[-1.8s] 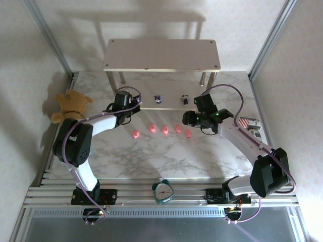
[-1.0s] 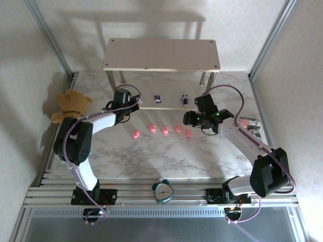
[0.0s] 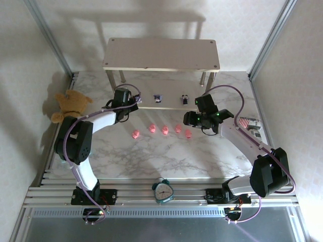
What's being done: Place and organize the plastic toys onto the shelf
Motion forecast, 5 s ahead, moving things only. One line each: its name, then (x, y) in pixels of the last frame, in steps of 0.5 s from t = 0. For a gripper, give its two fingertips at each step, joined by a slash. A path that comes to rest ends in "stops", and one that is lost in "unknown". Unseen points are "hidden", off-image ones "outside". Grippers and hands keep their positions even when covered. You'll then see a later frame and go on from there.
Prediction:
robot's left gripper: (133, 103)/(133, 103) (132, 101)/(133, 101) (130, 101)/(133, 100) (129, 96)/(133, 95) (127, 99)/(133, 99) (114, 97)/(121, 96) (109, 99)/(116, 98) (109, 99)/(115, 98) stops
robot's right gripper: (186, 120)/(195, 122) (187, 121)/(196, 123) (187, 121)/(196, 123) (187, 122)/(198, 124) (190, 131)/(201, 133) (185, 136)/(196, 137) (185, 136)/(193, 137) (188, 135)/(190, 136) (189, 124)/(197, 125) (185, 127)/(195, 129) (185, 129)/(193, 132)

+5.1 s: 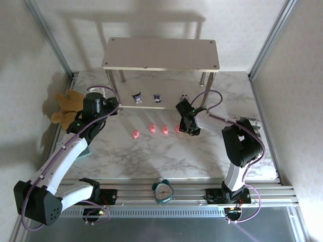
pink toy pig: hidden hidden hidden (216, 64) hidden hidden hidden hidden (203, 58) stops
robot's left gripper: (106, 100)/(114, 99) (106, 100)/(113, 99) (109, 92)/(115, 91) (115, 78)/(121, 77) (115, 79)/(122, 78) (115, 80)/(121, 79) (115, 80)/(122, 79) (115, 81)/(121, 79) (113, 83)/(120, 82) (109, 96)/(117, 94) (111, 100)/(119, 99)
robot's right gripper: (185, 129)/(193, 131) (189, 130)/(190, 130) (200, 109)/(201, 109) (211, 66)/(213, 66) (208, 59)/(209, 59) (203, 61)/(205, 61) (200, 61)/(206, 61) (196, 61)/(208, 61) (198, 61)/(215, 62) (193, 102)/(208, 100) (174, 136)/(184, 136)

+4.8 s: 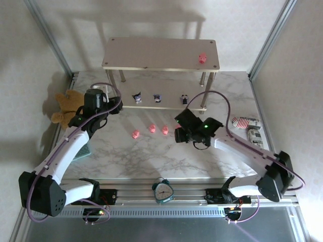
pink toy pig: (178, 129) hidden hidden hidden hidden (186, 73) hidden hidden hidden hidden hidden
robot's left gripper: (111, 101)/(119, 99) (109, 100)/(117, 99) (105, 100)/(113, 98) (105, 101)/(112, 99) (105, 101)/(112, 99) (105, 87)/(112, 86) stops
robot's right gripper: (179, 136)/(191, 135) (171, 134)/(181, 134) (175, 131)/(184, 131) (174, 129)/(181, 130) (179, 127)/(182, 127) (185, 67)/(189, 67) (185, 58)/(189, 57) (183, 57)/(188, 57) (182, 59)/(187, 58) (180, 58)/(187, 57) (176, 58)/(189, 57)

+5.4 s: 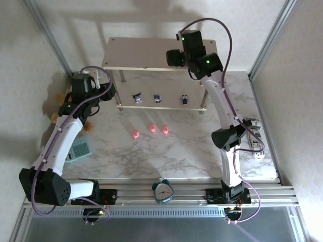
pink toy pig: (135, 134) (135, 134) (135, 134) hidden hidden hidden hidden hidden (118, 51) hidden hidden
robot's left gripper: (105, 88)/(112, 86) (107, 101)/(115, 100) (118, 131)/(127, 130) (125, 134)/(134, 134) (130, 130)/(139, 132) (131, 133)/(139, 135) (136, 133)/(136, 133) (137, 103)/(138, 103) (118, 46)/(120, 46) (119, 54)/(120, 54) (118, 55)/(121, 55)
robot's right gripper: (172, 56)/(187, 54) (173, 50)/(192, 46) (171, 119)/(186, 115) (168, 123)/(183, 120) (172, 123)/(187, 120) (174, 122)/(189, 120) (174, 121)/(189, 119) (173, 121)/(188, 119) (168, 118)/(183, 116) (166, 117)/(181, 115) (166, 117)/(180, 115)

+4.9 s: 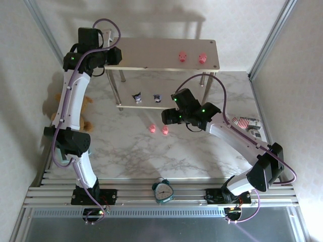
robot's left gripper: (118, 55)/(121, 54) (118, 56)/(123, 55) (117, 56)/(124, 55) (115, 55)/(124, 54) (95, 40)/(105, 39) (121, 106)/(129, 107) (123, 111)/(131, 111) (122, 111)/(130, 111) (121, 112)/(128, 112) (122, 112)/(129, 112) (122, 91)/(130, 91)
robot's right gripper: (166, 117)/(180, 115) (166, 117)/(180, 115) (166, 117)/(180, 115) (168, 115)/(182, 113) (169, 118)/(183, 116) (171, 133)/(184, 132) (163, 136)/(174, 135) (162, 133)/(171, 132) (163, 130)/(167, 130) (166, 125)/(168, 125) (161, 77)/(164, 77)

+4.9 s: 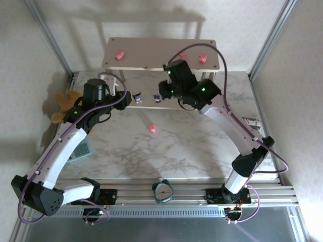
pink toy pig: hidden (161, 64) (163, 61) hidden hidden hidden hidden hidden hidden hidden (163, 57)
robot's left gripper: (122, 94)/(130, 94) (122, 90)/(130, 90) (121, 90)/(129, 90) (120, 90)/(127, 90) (119, 90)/(126, 90) (118, 90)/(126, 90) (117, 90)/(125, 89) (116, 89)/(123, 89) (115, 91)/(124, 91) (118, 112)/(127, 112) (135, 128)/(143, 128)
robot's right gripper: (162, 88)/(165, 88) (158, 67)/(161, 66) (164, 59)/(167, 58) (163, 60)/(167, 59) (162, 59)/(166, 58) (160, 58)/(167, 57) (159, 57)/(167, 55) (157, 57)/(168, 54) (150, 54)/(165, 51) (165, 34)/(184, 31) (202, 83)/(222, 82)

